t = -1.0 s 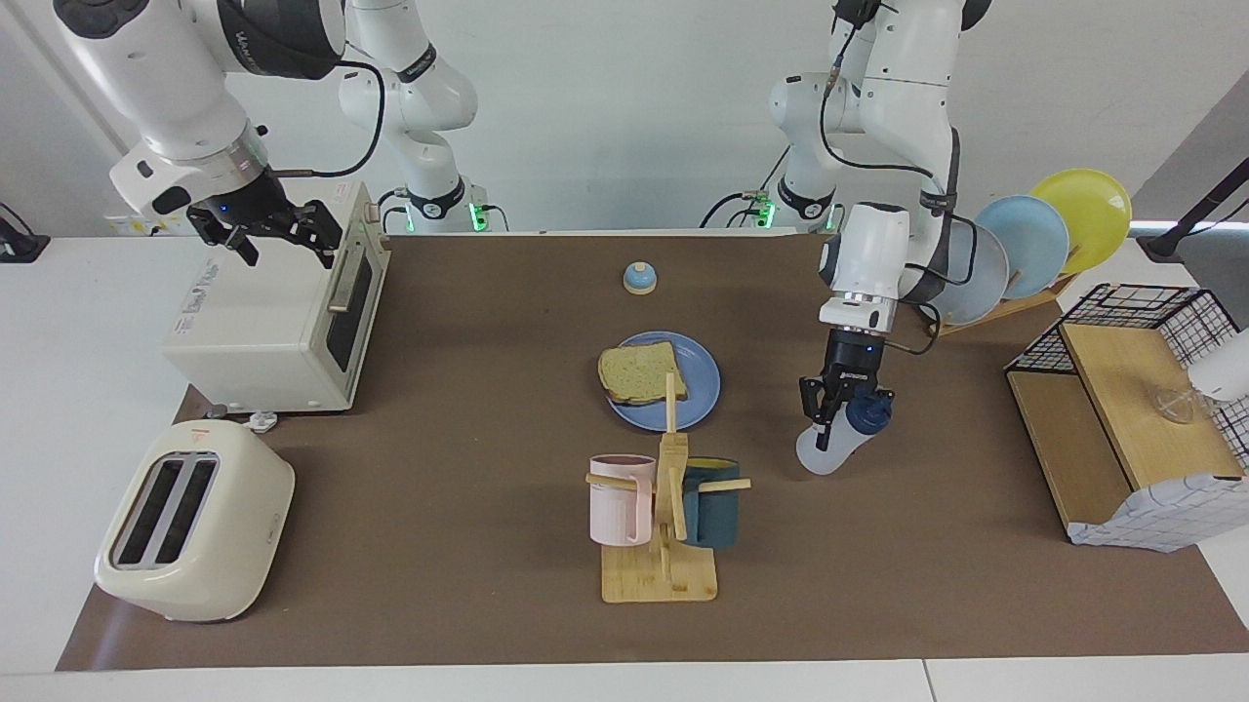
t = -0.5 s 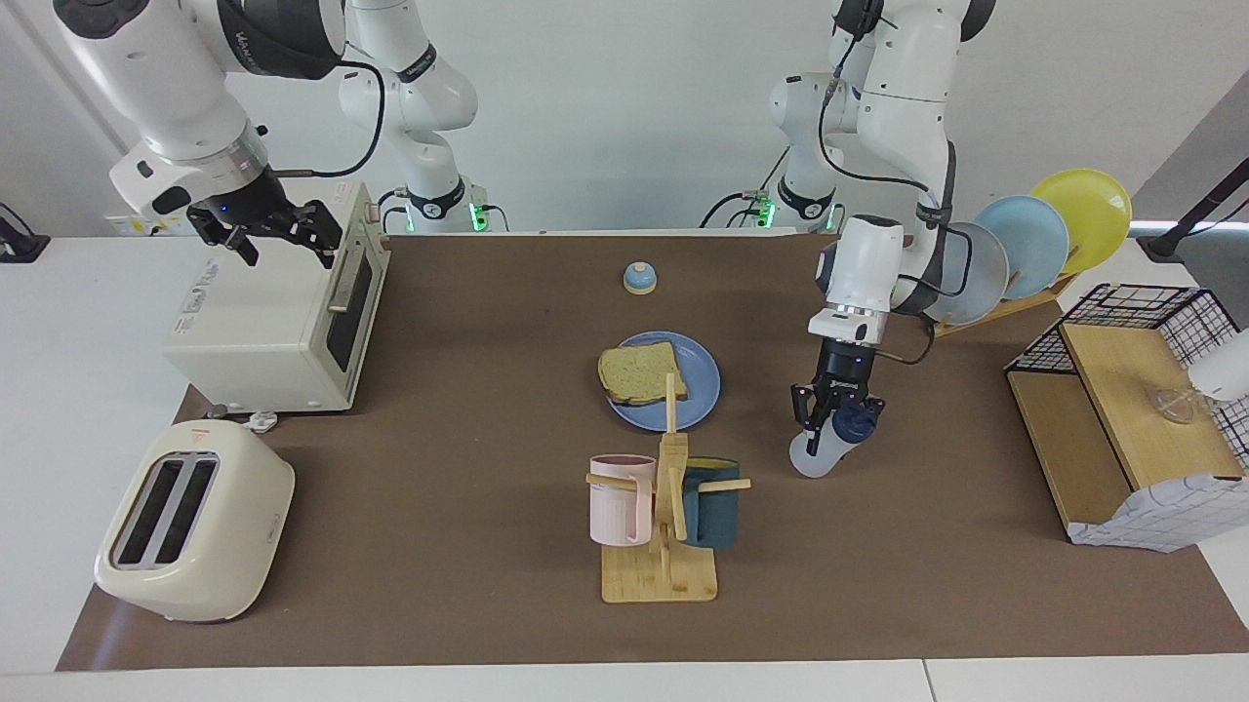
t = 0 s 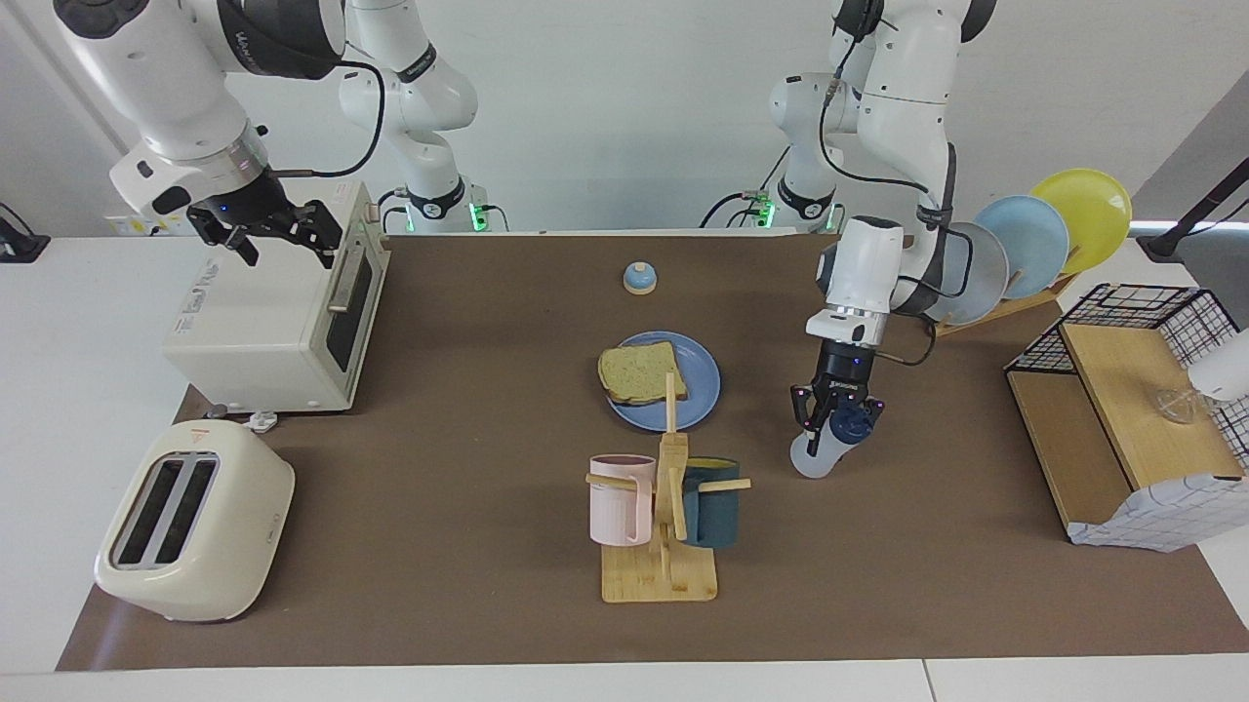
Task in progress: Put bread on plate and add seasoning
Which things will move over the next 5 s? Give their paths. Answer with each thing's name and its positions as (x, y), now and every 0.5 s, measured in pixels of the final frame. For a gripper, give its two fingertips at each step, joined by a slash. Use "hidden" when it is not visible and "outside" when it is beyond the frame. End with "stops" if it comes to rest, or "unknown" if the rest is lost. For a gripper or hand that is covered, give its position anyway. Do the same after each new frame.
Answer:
robot's left gripper: (816, 456)/(838, 459) (800, 446)/(855, 454) (799, 445)/(853, 453) (797, 443)/(851, 451) (796, 415)/(849, 423) (760, 376)/(814, 388) (709, 352)/(760, 367) (719, 348)/(777, 356) (781, 338)/(847, 338) (878, 329)/(948, 327) (920, 280)/(990, 282)

